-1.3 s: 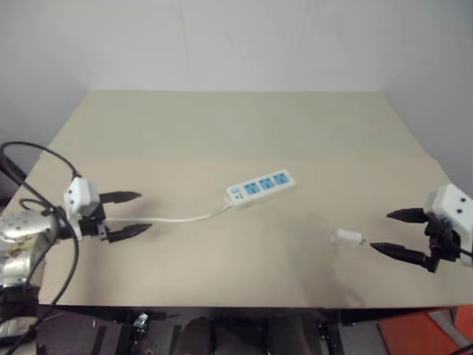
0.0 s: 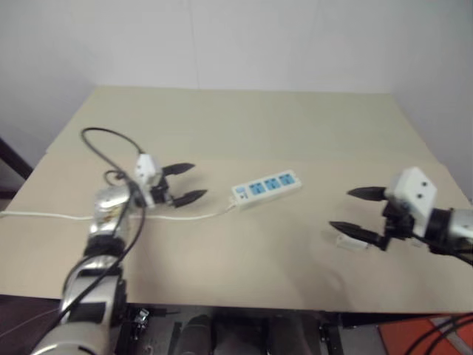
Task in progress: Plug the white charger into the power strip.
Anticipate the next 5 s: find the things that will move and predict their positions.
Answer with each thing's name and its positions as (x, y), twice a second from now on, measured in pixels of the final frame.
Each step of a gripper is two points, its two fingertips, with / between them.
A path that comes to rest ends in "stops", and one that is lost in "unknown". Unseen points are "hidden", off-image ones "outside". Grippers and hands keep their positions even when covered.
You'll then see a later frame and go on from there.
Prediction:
white power strip with blue sockets: (266, 189) (266, 189) (265, 189) (264, 189) (266, 195) (269, 201) (270, 211) (270, 226) stops
white charger: (352, 242) (352, 242) hidden hidden hidden hidden (351, 241) (350, 238) (350, 239) (344, 227) (292, 188)
left gripper: (195, 165)/(208, 191) (229, 170)/(242, 194) (237, 179)/(250, 203) (236, 189)/(248, 214) (239, 192)/(249, 216) (242, 195)/(251, 218) (243, 201)/(249, 225) (243, 211)/(245, 236) stops
right gripper: (347, 192)/(329, 223) (315, 192)/(296, 221) (307, 195)/(287, 223) (305, 200)/(286, 228) (313, 199)/(296, 228) (322, 198)/(306, 228) (331, 205)/(320, 234) (336, 221)/(335, 246) (333, 226)/(334, 243) (329, 218)/(328, 229) (288, 173)/(283, 183)

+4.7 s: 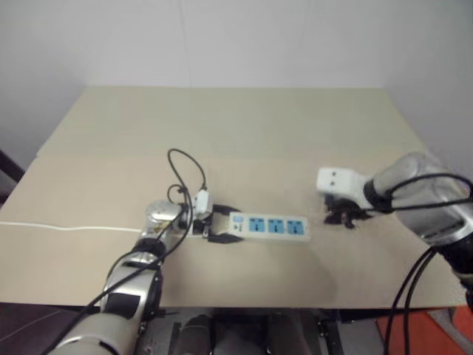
white charger: (340, 219) (273, 181) (257, 198) (254, 207) (254, 209) (257, 211) stops
left gripper: (242, 213)/(244, 239) (243, 213)/(244, 239) (241, 212)/(242, 238) (240, 212)/(241, 237) (240, 212)/(241, 237) (240, 213)/(241, 239) (239, 214)/(241, 240) (237, 214)/(239, 240) (239, 213)/(239, 243) (217, 212)/(217, 243) (188, 211)/(190, 243)
right gripper: (326, 212)/(324, 223) (272, 165)/(266, 174) (257, 184)/(253, 194) (252, 194)/(249, 205) (253, 196)/(250, 208) (256, 199)/(253, 211) (256, 202)/(253, 214) (251, 203)/(248, 215) (263, 195)/(256, 225) (296, 201)/(287, 230) (334, 207)/(324, 236)

